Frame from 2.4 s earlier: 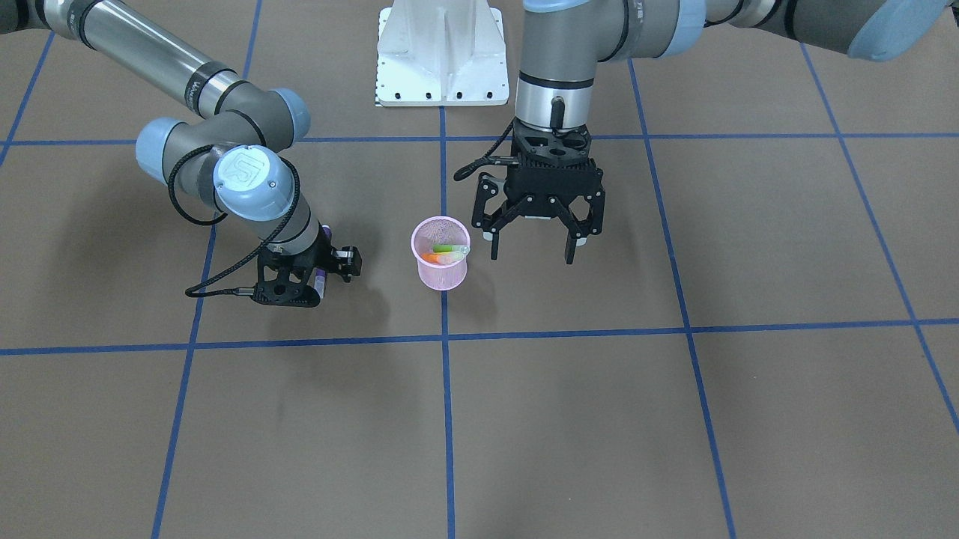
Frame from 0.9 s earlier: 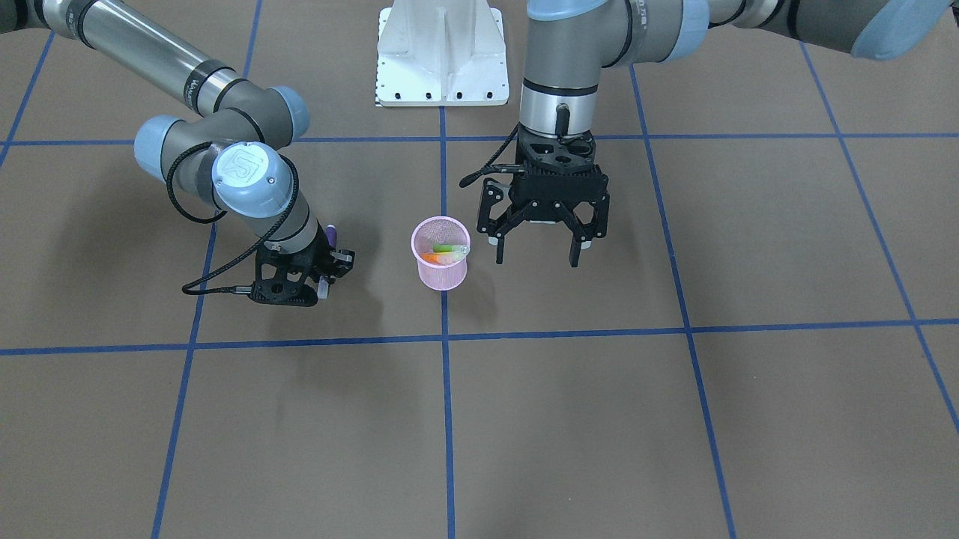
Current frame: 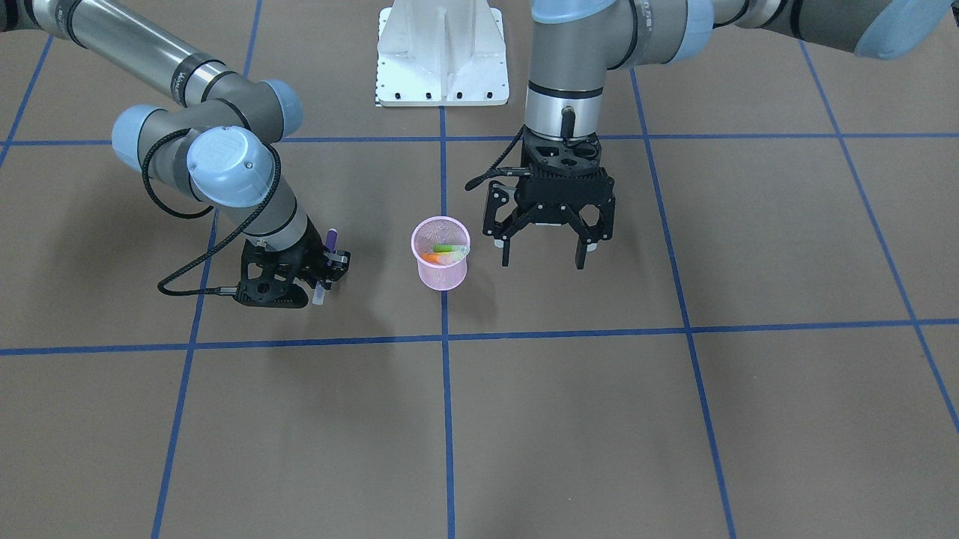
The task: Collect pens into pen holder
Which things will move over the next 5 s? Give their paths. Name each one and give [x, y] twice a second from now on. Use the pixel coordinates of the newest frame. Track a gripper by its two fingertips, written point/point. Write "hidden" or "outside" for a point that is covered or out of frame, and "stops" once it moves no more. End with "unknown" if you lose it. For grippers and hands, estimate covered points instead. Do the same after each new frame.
purple pen: [325, 266] [343, 268] [364, 265] [393, 253] [422, 242] [424, 244] [425, 250] [427, 257] stops
robot's left gripper: [578, 268]/[509, 265] [655, 286]/[585, 282] [795, 303]/[722, 293] [836, 311]/[763, 302] [846, 317]/[773, 309] [847, 319]/[774, 311] [847, 320]/[774, 312] [847, 320]/[775, 313] [900, 328]/[823, 317] outside/[952, 323] outside
robot's right gripper: [329, 284]/[319, 283] [339, 282]/[328, 283] [372, 288]/[360, 290] [410, 282]/[397, 284] [433, 260]/[420, 262] [432, 251]/[420, 252] [436, 245]/[424, 247] [461, 239]/[406, 245] [459, 225]/[394, 237] [313, 234]/[238, 248] [78, 255]/outside

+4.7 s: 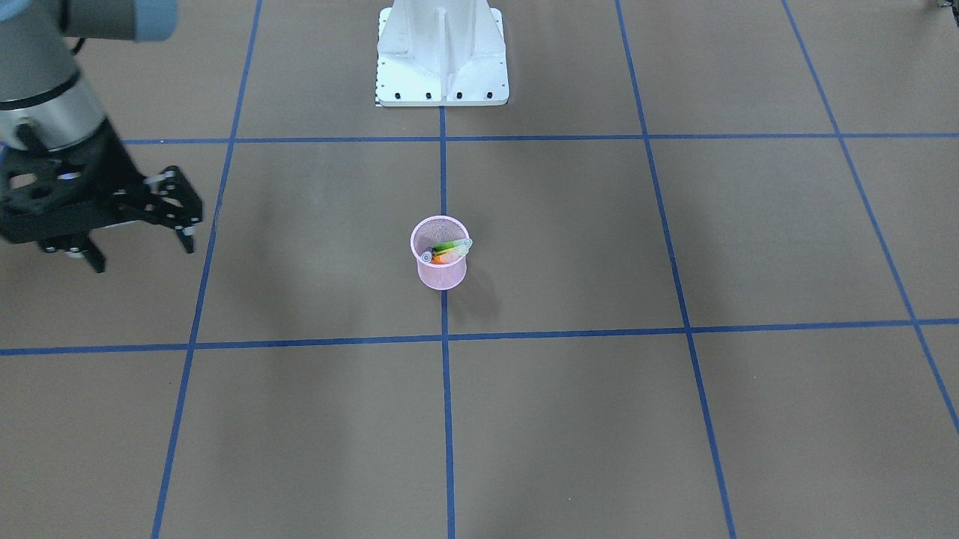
robot's right gripper: [195, 249]/[114, 267] [12, 250]/outside outside outside outside outside outside outside outside stops

